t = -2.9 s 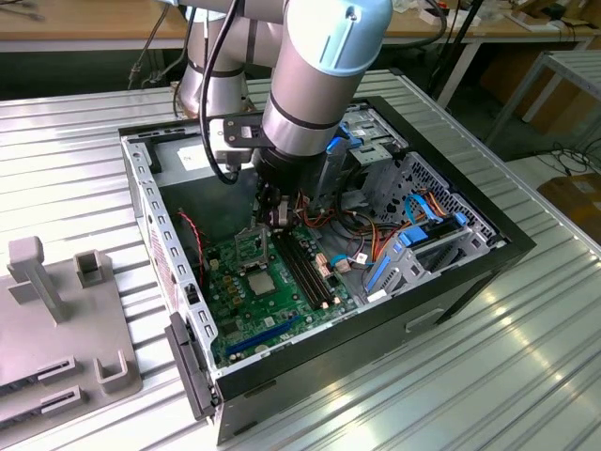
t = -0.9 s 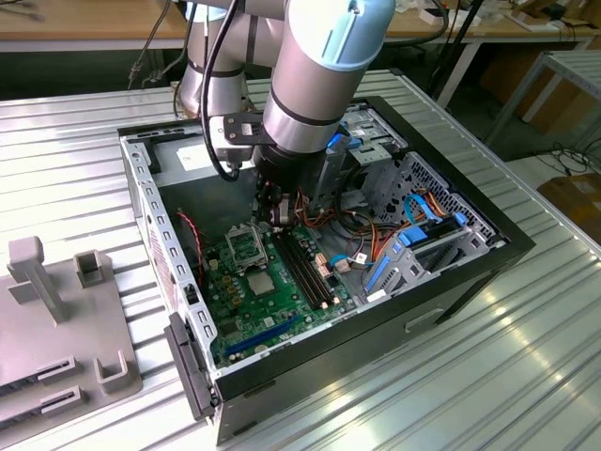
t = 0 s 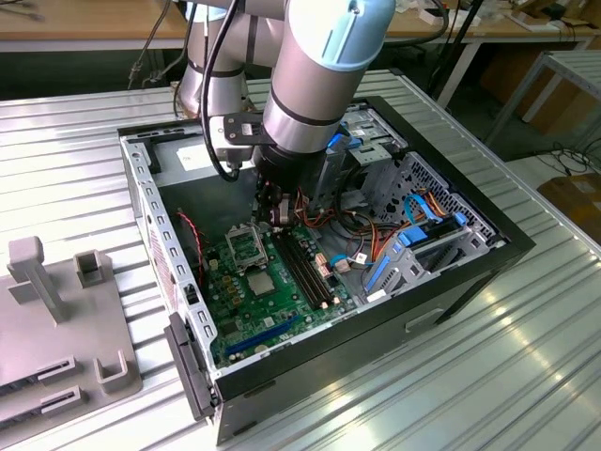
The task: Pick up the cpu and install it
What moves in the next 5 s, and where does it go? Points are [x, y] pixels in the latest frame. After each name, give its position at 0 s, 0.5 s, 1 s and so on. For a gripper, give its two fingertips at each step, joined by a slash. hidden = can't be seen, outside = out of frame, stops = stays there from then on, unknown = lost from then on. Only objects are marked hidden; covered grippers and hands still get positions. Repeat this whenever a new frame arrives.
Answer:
gripper: [264, 218]/[264, 218] [265, 218]/[265, 218] [273, 216]/[273, 216] [280, 215]/[280, 215] [281, 215]/[281, 216] [281, 215]/[281, 216] [281, 215]/[281, 216] [281, 216]/[281, 216] [281, 218]/[281, 218] [276, 222]/[276, 222] [274, 223]/[274, 223]

